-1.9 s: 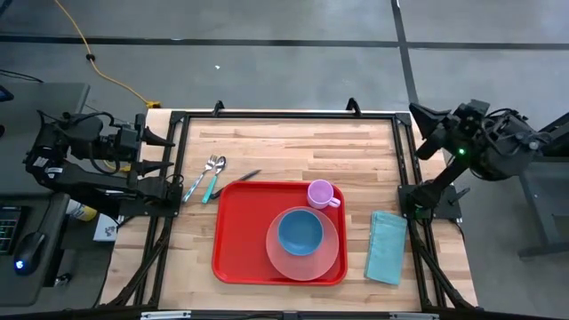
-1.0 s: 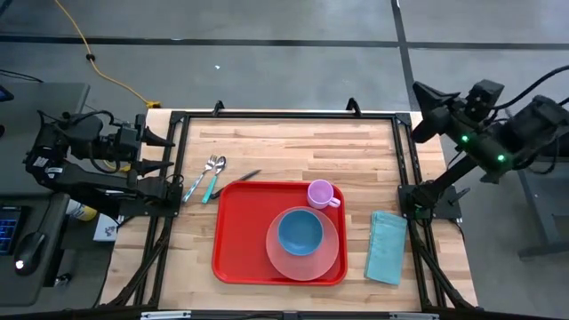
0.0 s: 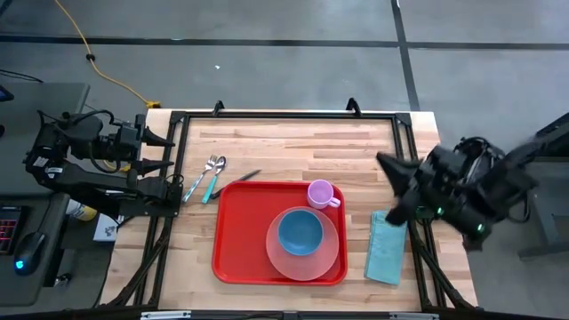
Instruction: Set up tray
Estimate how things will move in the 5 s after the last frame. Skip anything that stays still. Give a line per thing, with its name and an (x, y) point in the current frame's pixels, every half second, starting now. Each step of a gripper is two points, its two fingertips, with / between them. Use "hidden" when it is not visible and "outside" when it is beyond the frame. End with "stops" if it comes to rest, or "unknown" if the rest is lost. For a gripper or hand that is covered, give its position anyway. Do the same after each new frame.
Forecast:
robot's right gripper: (379, 155)/(379, 155) (355, 216)/(355, 216) (327, 246)/(327, 246) (320, 214)/(320, 214) (318, 195)/(318, 195) (306, 184)/(306, 184) (299, 177)/(299, 177) (300, 168)/(300, 168) (315, 167)/(315, 167) (366, 104)/(366, 104) (405, 78)/(405, 78)

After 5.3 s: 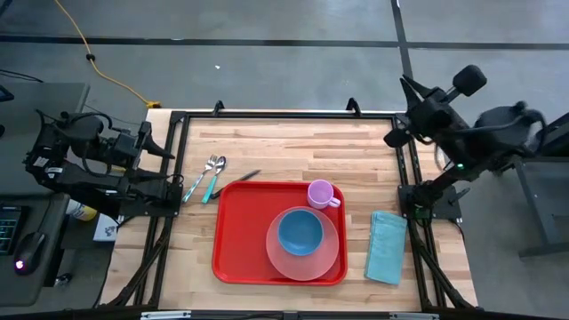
robot's right gripper: (401, 78)/(401, 78) (386, 102)/(386, 102) (380, 202)/(380, 202) (369, 235)/(369, 235) (368, 243)/(378, 240) (362, 247)/(379, 247) (362, 246)/(380, 245) (371, 249)/(388, 247) (375, 251)/(391, 249) (372, 256)/(383, 254) (372, 255)/(380, 254)

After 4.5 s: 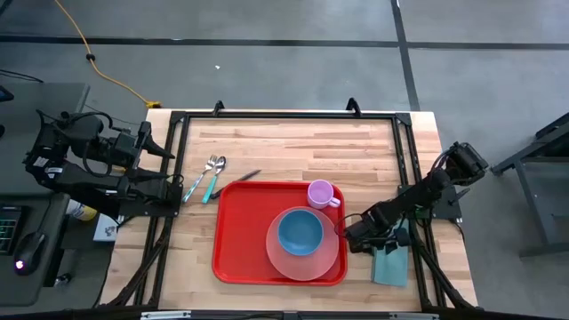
teal cloth napkin: (390, 250) (390, 250) (389, 251) (385, 248) (379, 239) (373, 230) (357, 219) (330, 200) (285, 172) (267, 186) (249, 200)
robot's left gripper: (176, 158)/(169, 177) (176, 158)/(169, 177) (176, 158)/(169, 177) (176, 158)/(169, 177) (176, 158)/(170, 177) (176, 158)/(170, 177) (176, 158)/(170, 177) (176, 155)/(171, 174) (183, 154)/(178, 174) (215, 149)/(210, 171) (223, 144)/(220, 166)
robot's right gripper: (372, 256)/(383, 254) (372, 255)/(380, 254) (372, 254)/(377, 254) (373, 254)/(373, 254) (370, 243)/(370, 243) (375, 234)/(375, 234) (371, 219)/(371, 219) (339, 193)/(339, 193) (300, 165)/(300, 165) (288, 162)/(288, 162) (264, 177)/(264, 177)

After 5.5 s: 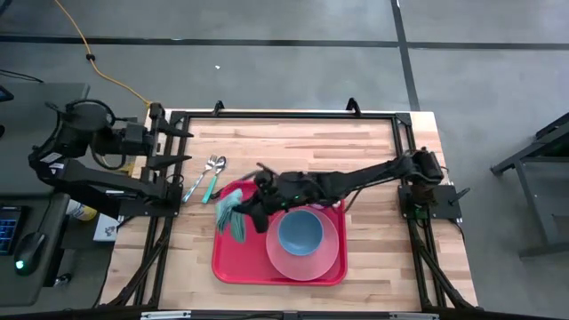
teal cloth napkin: (230, 214) (230, 223) (229, 231) (223, 237) (231, 241) (231, 240) (234, 240) stops
robot's left gripper: (195, 136)/(193, 158) (192, 138)/(189, 160) (192, 139)/(189, 161) (192, 142)/(189, 163) (192, 142)/(189, 163) (192, 142)/(189, 164) (192, 142)/(189, 164) (192, 148)/(188, 169) (185, 175)/(176, 192) (203, 191)/(193, 206) (215, 202)/(211, 215)
robot's right gripper: (234, 208)/(234, 208) (233, 221)/(233, 221) (233, 224)/(233, 224) (228, 230)/(228, 230) (234, 234)/(234, 234) (234, 232)/(234, 232) (232, 233)/(236, 230) (230, 208)/(233, 204) (249, 161)/(253, 154) (294, 131)/(299, 122) (309, 131)/(314, 121)

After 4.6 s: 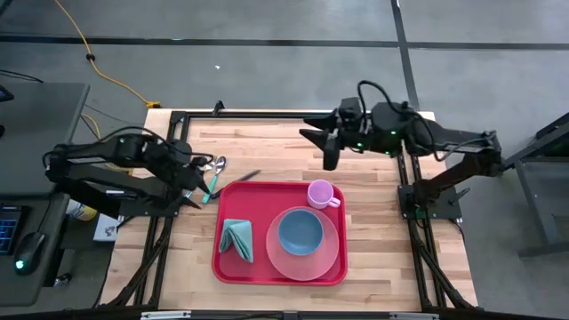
robot's left gripper: (208, 193)/(198, 209) (216, 202)/(213, 215) (216, 210)/(215, 211) (222, 209)/(217, 220) (231, 224)/(224, 239) (232, 225)/(229, 239) (231, 230)/(226, 244) (225, 218)/(225, 233) (227, 216)/(227, 231) (228, 218)/(229, 232) (229, 225)/(229, 226)
robot's right gripper: (299, 130)/(303, 121) (311, 131)/(315, 121) (313, 129)/(317, 120) (315, 126)/(319, 116) (325, 127)/(329, 117) (327, 135)/(330, 124) (333, 137)/(336, 126) stops

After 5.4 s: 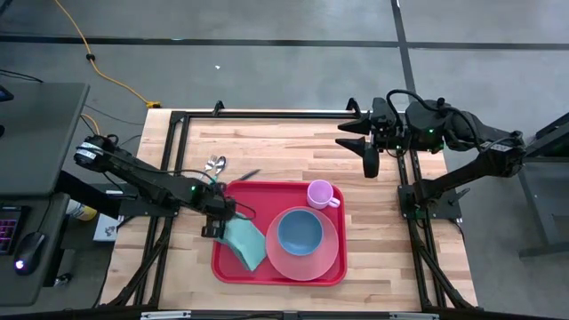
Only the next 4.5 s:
teal cloth napkin: (242, 240) (240, 234) (237, 228) (240, 237) (244, 237) (248, 229) stops
robot's left gripper: (224, 214)/(224, 215) (229, 205)/(228, 206) (235, 200)/(234, 200) (241, 209)/(240, 209) (252, 209)/(251, 209) (262, 201)/(256, 203) (266, 190)/(255, 198) (251, 199)/(250, 200) (246, 211)/(246, 211) (240, 226)/(240, 226)

